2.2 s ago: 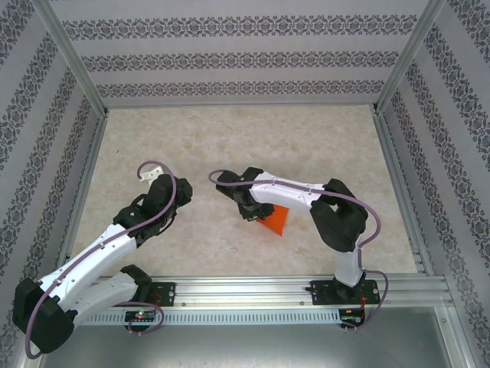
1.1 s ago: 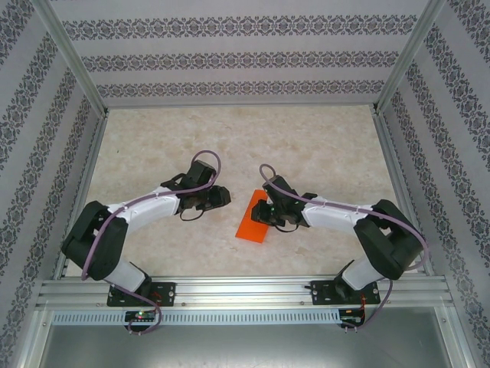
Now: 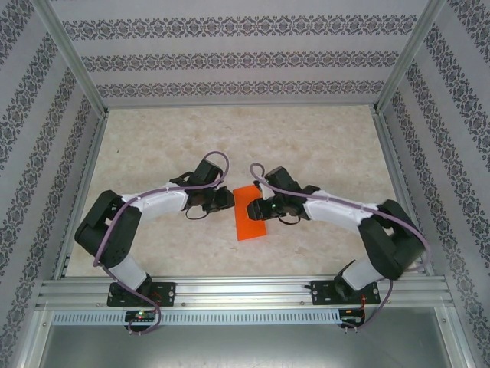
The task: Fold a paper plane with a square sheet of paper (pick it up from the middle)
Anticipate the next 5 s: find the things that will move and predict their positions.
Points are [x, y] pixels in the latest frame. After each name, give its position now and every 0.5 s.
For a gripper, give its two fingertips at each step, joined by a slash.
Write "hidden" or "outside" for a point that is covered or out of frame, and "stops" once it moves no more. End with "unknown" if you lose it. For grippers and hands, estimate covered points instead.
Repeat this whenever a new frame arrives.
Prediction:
robot's left gripper: [229, 206]/[233, 204] [234, 211]/[238, 210] [235, 211]/[239, 210] [235, 209]/[241, 208] [240, 215]/[253, 221] [247, 238]/[257, 253] [246, 230]/[256, 243] [247, 231]/[250, 236] stops
robot's right gripper: [248, 214]/[255, 213] [260, 209]/[271, 212] [253, 207]/[260, 210] [256, 207]/[258, 208] [260, 207]/[261, 208] [259, 208]/[261, 210] [257, 209]/[259, 210] [259, 209]/[262, 211] [260, 209]/[263, 212] [263, 205]/[271, 210] [276, 196]/[287, 203]

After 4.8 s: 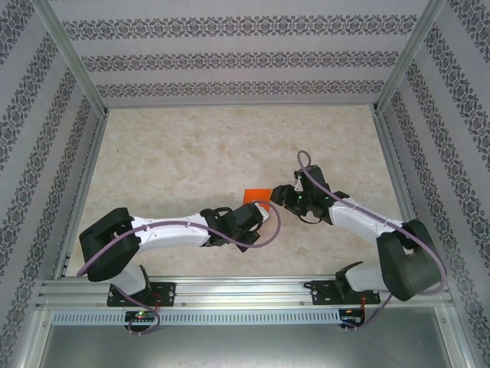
robot's left gripper: [250, 233]/[250, 233] [251, 231]/[251, 232] [253, 230]/[253, 230] [253, 232]/[253, 232] [253, 233]/[253, 233] [251, 232]/[251, 233] [247, 229]/[247, 229] [245, 228]/[245, 229] stops
robot's right gripper: [272, 198]/[281, 204] [276, 196]/[285, 202] [273, 197]/[281, 202] [271, 195]/[275, 197] [258, 193]/[260, 195] [259, 201]/[261, 202] stops

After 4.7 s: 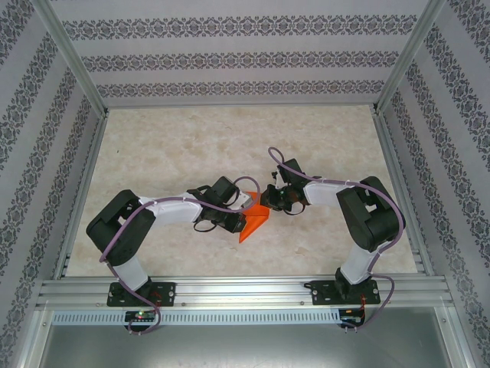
robot's right gripper: [260, 204]/[262, 205] [260, 204]/[262, 205] [260, 204]/[262, 205] [260, 204]/[262, 205] [260, 204]/[262, 205] [260, 202]/[263, 204] [259, 203]/[259, 204] [251, 214]/[251, 215] [251, 216]/[252, 216] [257, 211]/[258, 211] [263, 213]/[264, 214]

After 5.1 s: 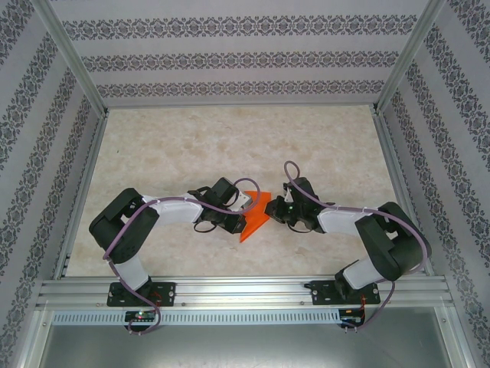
robot's left gripper: [242, 227]/[243, 228] [242, 227]/[243, 228] [242, 227]/[243, 228] [241, 226]/[244, 228] [243, 219]/[247, 220] [251, 227]/[255, 226] [249, 233]/[253, 233] [248, 235]/[251, 234] [249, 237]/[252, 237] [246, 243]/[250, 242] [242, 249]/[245, 249]
robot's right gripper: [264, 211]/[265, 212] [267, 213]/[268, 214] [254, 214]/[256, 215] [255, 218]/[255, 218] stops

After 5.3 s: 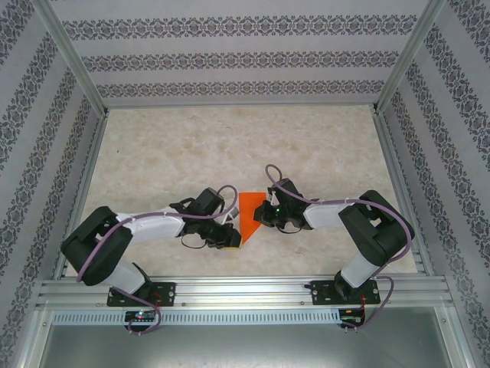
robot's left gripper: [237, 248]/[241, 247] [248, 234]/[251, 233] [246, 237]/[248, 236] stops
robot's right gripper: [254, 219]/[255, 219] [254, 218]/[255, 219] [255, 215]/[257, 215] [248, 225]/[248, 225] [249, 224]/[249, 224] [256, 217]/[257, 217] [270, 205]/[271, 206] [255, 223]/[257, 223] [250, 231]/[251, 232] [249, 232]/[250, 232] [256, 223]/[257, 223]

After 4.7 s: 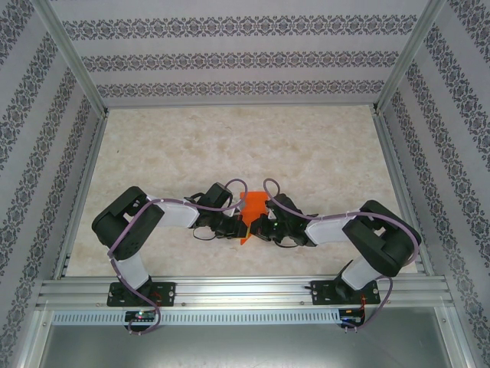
robot's left gripper: [246, 238]/[246, 238] [245, 238]/[246, 238] [245, 239]/[246, 238] [246, 238]/[247, 238] [244, 232]/[248, 231] [252, 232]/[257, 230] [250, 235]/[254, 234] [244, 239]/[249, 238] [238, 241]/[244, 241] [240, 248]/[246, 248] [244, 243]/[249, 242]
robot's right gripper: [250, 231]/[251, 231] [261, 217]/[262, 217] [272, 206]/[274, 207] [256, 219]/[258, 219] stops

